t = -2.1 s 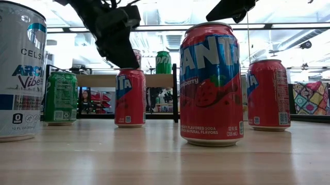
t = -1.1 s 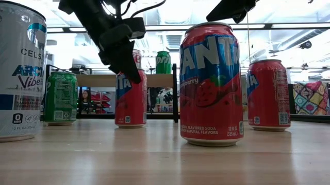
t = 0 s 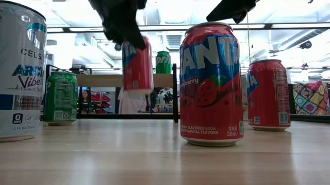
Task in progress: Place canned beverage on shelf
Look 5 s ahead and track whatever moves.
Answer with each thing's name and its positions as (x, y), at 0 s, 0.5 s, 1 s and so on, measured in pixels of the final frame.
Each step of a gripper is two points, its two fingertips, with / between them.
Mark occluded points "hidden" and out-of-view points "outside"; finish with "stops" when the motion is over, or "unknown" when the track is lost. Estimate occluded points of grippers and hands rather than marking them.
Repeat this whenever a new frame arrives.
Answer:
red strawberry Fanta can: (138, 65) (130, 41) (118, 40) (105, 49) (100, 54) (100, 57) (100, 60) stops
robot's left gripper: (140, 53)/(144, 48) (132, 30)/(135, 27) (118, 29)/(123, 27) (104, 42)/(111, 41) (98, 48)/(107, 47) (99, 50)/(108, 48) (99, 52)/(107, 51) (97, 52)/(108, 51) (96, 51)/(107, 50) (92, 43)/(103, 41) (93, 31)/(100, 27)

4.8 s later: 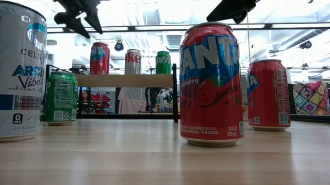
robot's left gripper: (89, 37)/(100, 34) (101, 30)/(102, 28) (100, 42)/(100, 42) (99, 45)/(99, 45) (98, 49)/(98, 49) (99, 49)/(99, 49) (103, 46)/(103, 46) (95, 34)/(95, 34) (97, 49)/(97, 49) (100, 51)/(100, 51) (102, 51)/(102, 51)

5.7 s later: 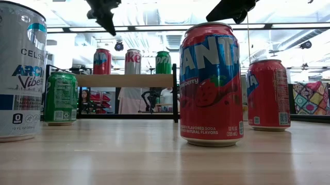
robot's left gripper: (114, 36)/(114, 36) (106, 45)/(106, 45) (105, 50)/(105, 50) (105, 50)/(105, 50) (105, 51)/(105, 51) (103, 52)/(103, 52) (101, 53)/(101, 53) (103, 47)/(103, 47) (111, 45)/(111, 45) (108, 50)/(108, 50) (107, 50)/(107, 50)

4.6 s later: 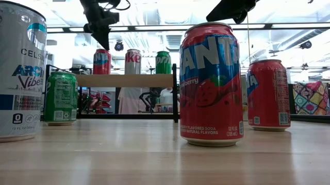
robot's left gripper: (107, 50)/(107, 50) (107, 50)/(107, 50) (108, 54)/(108, 54) (107, 54)/(107, 54) (108, 47)/(108, 47) (120, 17)/(120, 17) (120, 12)/(120, 12) (119, 26)/(119, 26) (125, 52)/(125, 52) (133, 65)/(133, 65) (133, 67)/(133, 67)
robot's right gripper: (206, 20)/(206, 20) (206, 20)/(206, 20) (206, 20)/(206, 20) (207, 21)/(207, 21) (207, 21)/(207, 21) (202, 15)/(202, 15) (193, 31)/(193, 31) (198, 50)/(198, 50) (205, 49)/(205, 49) (203, 47)/(203, 47) (202, 47)/(202, 47)

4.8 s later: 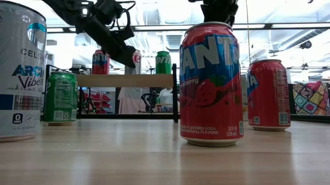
robot's left gripper: (134, 66)/(134, 66) (132, 66)/(132, 66) (132, 64)/(132, 64) (132, 28)/(132, 28) outside outside outside outside outside stops
robot's right gripper: (202, 47)/(202, 47) (202, 47)/(202, 47) (202, 47)/(202, 47) (197, 43)/(197, 43) (175, 23)/(175, 23) (179, 17)/(179, 17) (220, 4)/(220, 4) (263, 9)/(263, 9) (279, 21)/(279, 21) (267, 29)/(267, 29) (267, 28)/(267, 28)

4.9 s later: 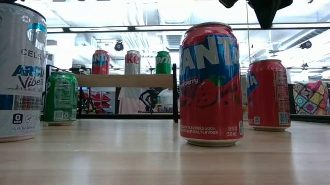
red strawberry Fanta can: (268, 95) (268, 95) (268, 95) (268, 95) (268, 95) (268, 95) (268, 95) (268, 95) (269, 95) (269, 95) (243, 70)
robot's right gripper: (266, 29)/(266, 29) (252, 34)/(255, 36) (238, 33)/(249, 40) (243, 29)/(257, 40) (251, 41)/(264, 48) (249, 42)/(261, 50) (255, 52)/(265, 58) (258, 64)/(266, 69) (259, 83)/(268, 85) (260, 90)/(267, 91) (237, 63)/(246, 69)

